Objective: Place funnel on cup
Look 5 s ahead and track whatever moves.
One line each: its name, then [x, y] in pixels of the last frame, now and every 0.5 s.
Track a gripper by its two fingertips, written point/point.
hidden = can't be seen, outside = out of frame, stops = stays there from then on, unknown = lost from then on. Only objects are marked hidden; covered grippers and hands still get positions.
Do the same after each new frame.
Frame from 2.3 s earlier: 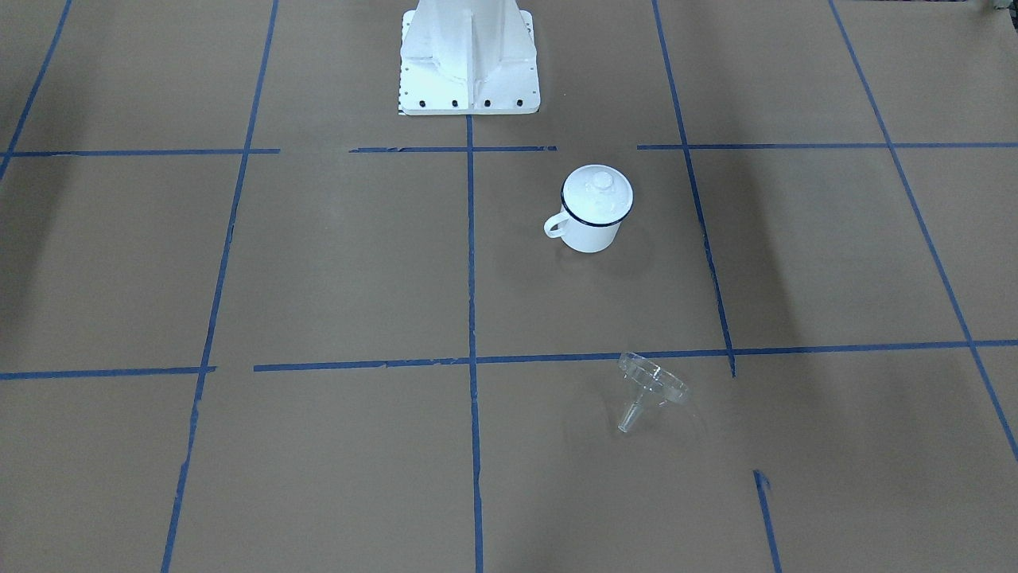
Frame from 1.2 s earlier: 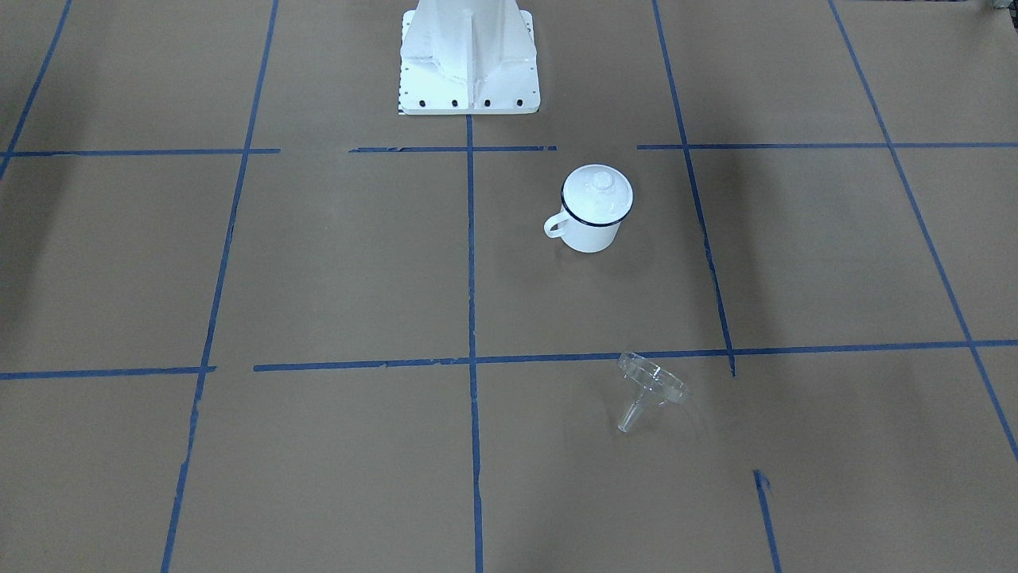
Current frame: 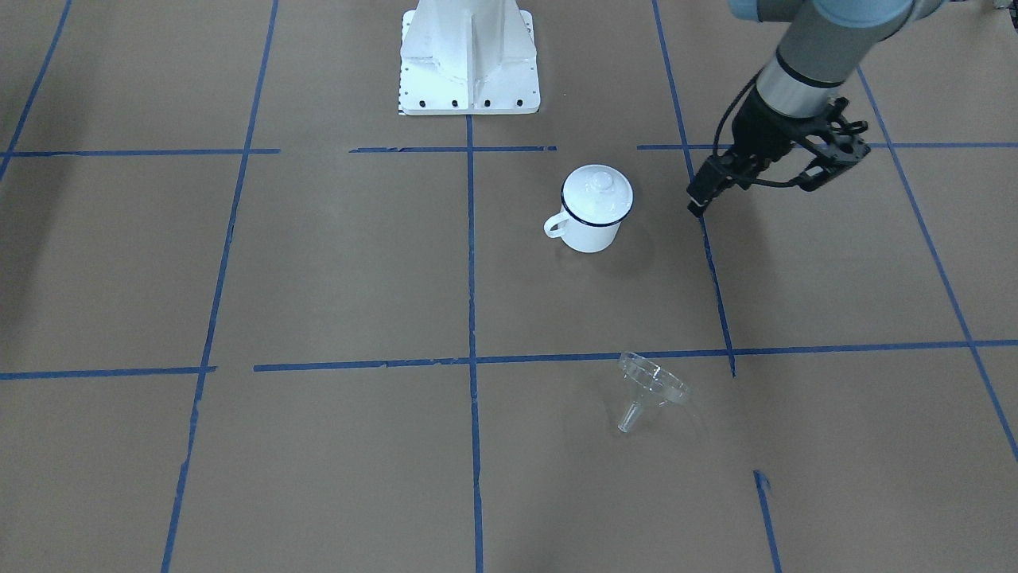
white round lid: [598, 191] [598, 191] [598, 191] [598, 191] [598, 190] [599, 187] [651, 182] [771, 177] [861, 208] [851, 219] [807, 221]
robot's left gripper: [709, 179]/[666, 203] [638, 172]/[595, 198] [630, 174]/[589, 199] [623, 173]/[586, 196] [618, 174]/[586, 193] [614, 169]/[598, 180] [690, 152]/[670, 159] [816, 164]/[795, 169] [893, 196]/[874, 200] [870, 207]/[854, 213] [779, 206]/[764, 213]

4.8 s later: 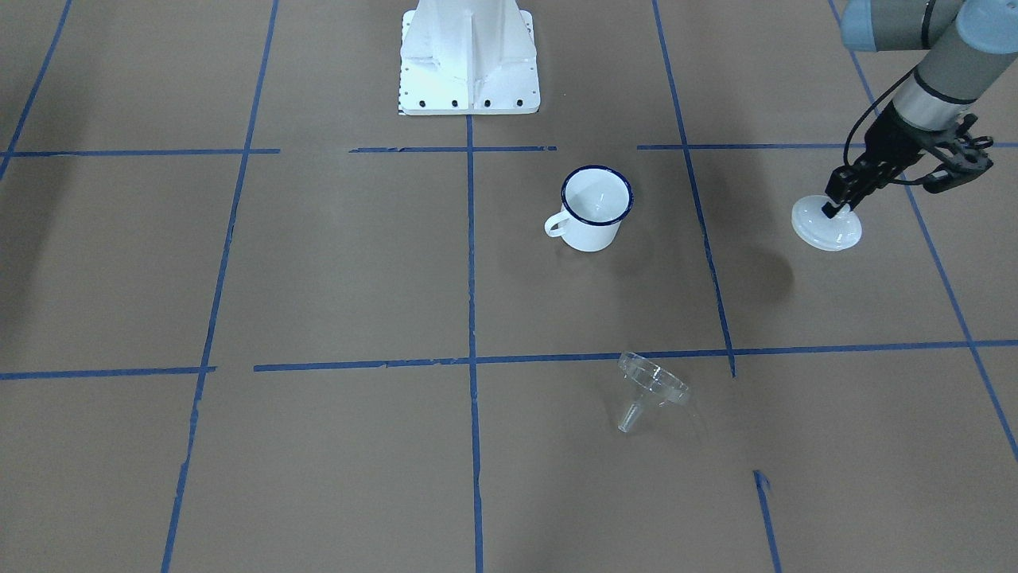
white round lid: [825, 223] [769, 218] [712, 213] [692, 212] stops
robot's left gripper: [806, 207]/[790, 213] [733, 199]/[718, 206] [709, 195]/[692, 203] [725, 183]/[688, 199] [765, 227]/[724, 246] [746, 276]/[716, 304] [726, 327]/[720, 355] [708, 353]/[711, 380] [681, 359]/[682, 387] [668, 372]/[667, 401] [663, 384]/[662, 404]

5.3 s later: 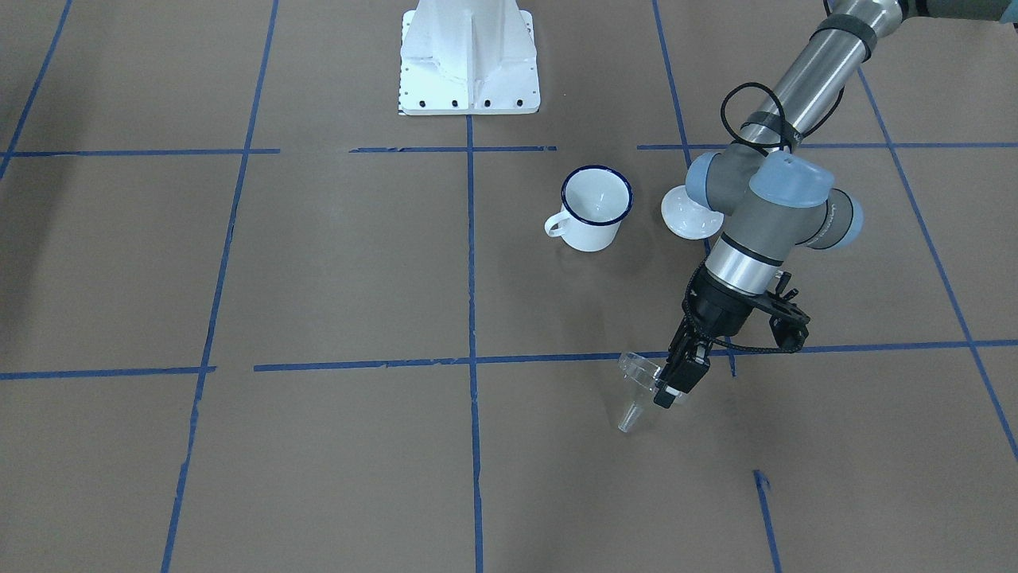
clear funnel: [651, 388] [652, 359] [654, 330] [654, 297] [636, 223] [620, 174] [607, 179] [598, 184] stops
robot's left gripper: [662, 387]/[661, 402] [660, 393]/[659, 396] [671, 387]/[671, 388] [654, 313]/[654, 314] [625, 229]/[624, 232] [607, 190]/[606, 192] [600, 196]/[599, 199] [594, 206]/[593, 208] [594, 215]/[593, 217] [592, 213]/[591, 217] [604, 189]/[580, 227]

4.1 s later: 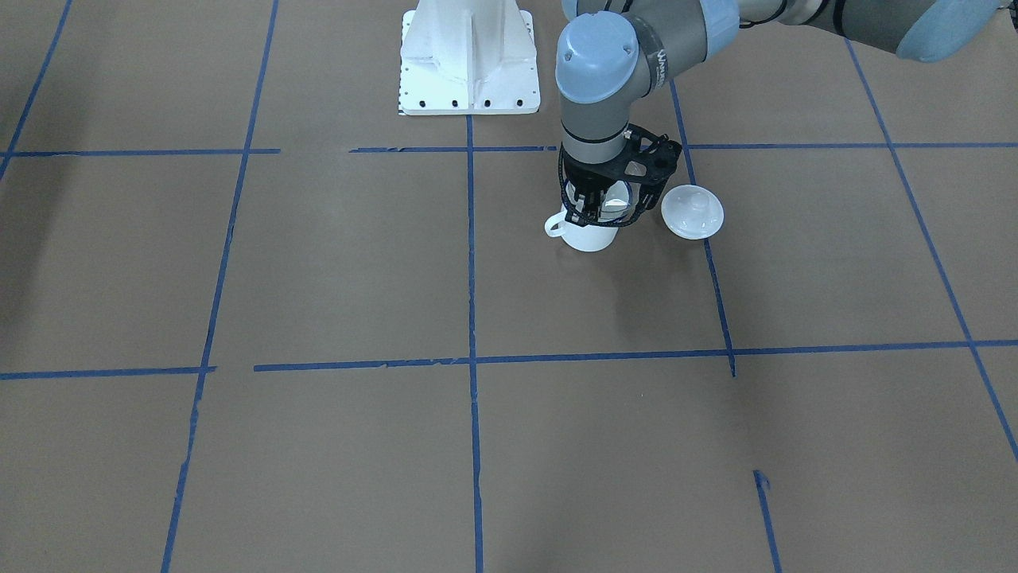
robot's left gripper: [594, 215]/[593, 218] [593, 210]/[588, 219] [614, 187]/[583, 227] [734, 219]/[684, 249] [941, 248]/[880, 258] outside outside outside outside outside outside

